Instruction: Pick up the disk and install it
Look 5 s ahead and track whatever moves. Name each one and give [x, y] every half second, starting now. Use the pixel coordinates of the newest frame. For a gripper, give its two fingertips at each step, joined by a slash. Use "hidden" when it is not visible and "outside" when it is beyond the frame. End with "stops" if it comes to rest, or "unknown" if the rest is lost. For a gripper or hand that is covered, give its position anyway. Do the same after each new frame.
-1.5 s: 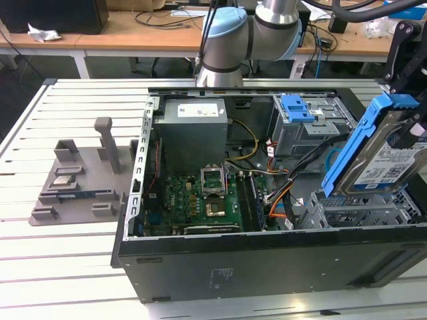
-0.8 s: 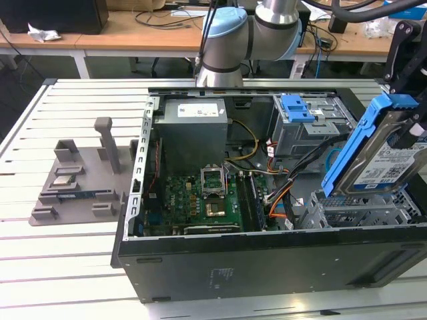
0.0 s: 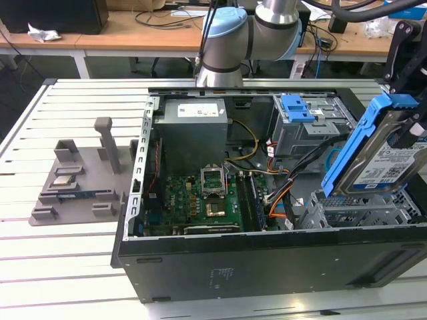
hard drive in blue caddy: [381, 148] [379, 150] [377, 151] [373, 156] [369, 162] [365, 168] [361, 174] [357, 183] [353, 192] [348, 201] [344, 210]
black two-finger gripper: [395, 146]/[390, 135] [393, 148]/[388, 137] [391, 149]/[385, 139] [386, 154]/[381, 144] [382, 159]/[377, 149] [377, 165]/[372, 155] [372, 170]/[368, 160] [369, 171]/[364, 162] [366, 173]/[360, 163] [362, 175]/[357, 165] [359, 176]/[353, 167]

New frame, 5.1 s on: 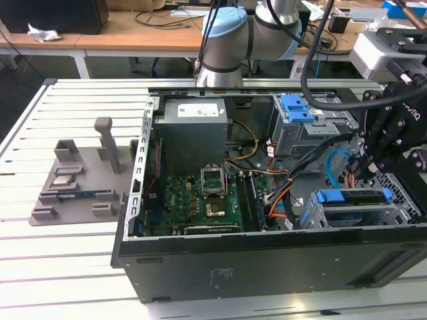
black two-finger gripper: [358, 177]/[352, 167] [363, 176]/[358, 166] [368, 175]/[363, 165] [374, 172]/[370, 163] [379, 165]/[376, 159] [368, 156]/[365, 151] [365, 153]/[362, 149] [364, 155]/[361, 146] [366, 158]/[362, 143] [368, 153]/[365, 141] [366, 157]/[364, 146]

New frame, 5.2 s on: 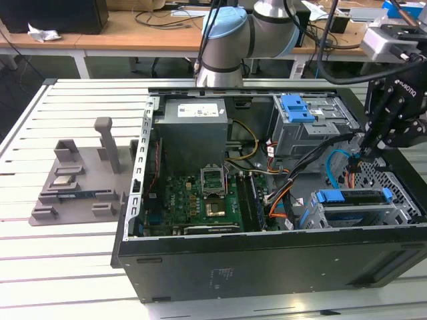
multicolored power cable with black plug: [355, 171] [355, 171] [354, 171] [352, 172] [354, 173] [355, 175] [356, 176] [357, 178] [358, 181] stops
black two-finger gripper: [366, 159]/[363, 147] [366, 162]/[363, 152] [365, 163]/[362, 156] [364, 163]/[362, 158] [365, 168]/[363, 163] [366, 173]/[364, 169] [368, 179]/[366, 174] [368, 184]/[366, 180] [369, 190]/[367, 186] stops

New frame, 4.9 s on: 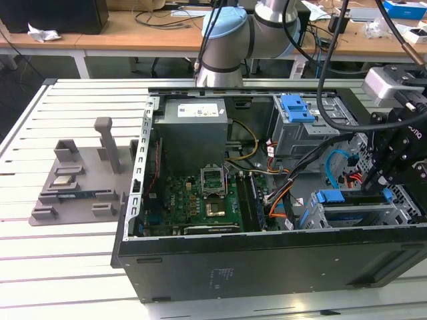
black two-finger gripper: [368, 193]/[366, 188] [369, 193]/[367, 188] [369, 193]/[367, 188] [369, 193]/[367, 189] [368, 194]/[366, 189] [368, 195]/[366, 190] [367, 195]/[365, 191] [374, 188]/[371, 182] [379, 179]/[375, 173] [383, 169]/[380, 163] [383, 169]/[379, 162]

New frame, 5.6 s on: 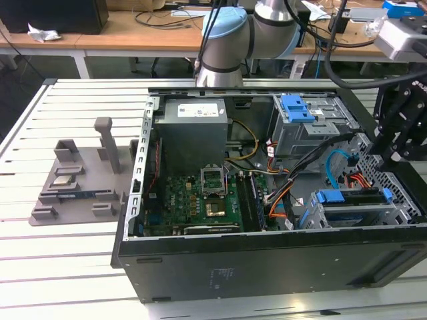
blue SATA data cable: [337, 165] [337, 165] [337, 165] [337, 165] [337, 166] [337, 167] [340, 171] [342, 175] stops
black two-finger gripper: [381, 170]/[372, 152] [366, 169]/[359, 152] [356, 169]/[349, 153] [355, 170]/[347, 154] [351, 166]/[348, 159] [352, 168]/[349, 160] [355, 178]/[353, 171] [358, 190]/[355, 183] [356, 192]/[353, 185] stops

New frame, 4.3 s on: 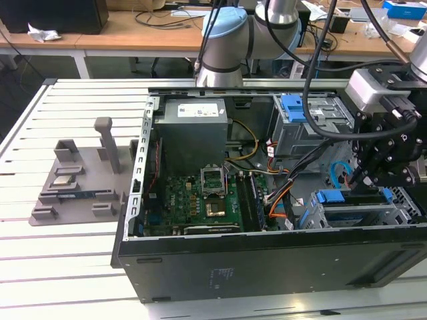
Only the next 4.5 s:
black two-finger gripper: [355, 192]/[352, 185] [355, 192]/[352, 186] [355, 193]/[353, 186] [356, 193]/[354, 186] [355, 194]/[353, 188] [355, 196]/[352, 188] [359, 193]/[355, 183] [367, 185]/[361, 173] [373, 173]/[367, 162] [376, 166]/[371, 155]

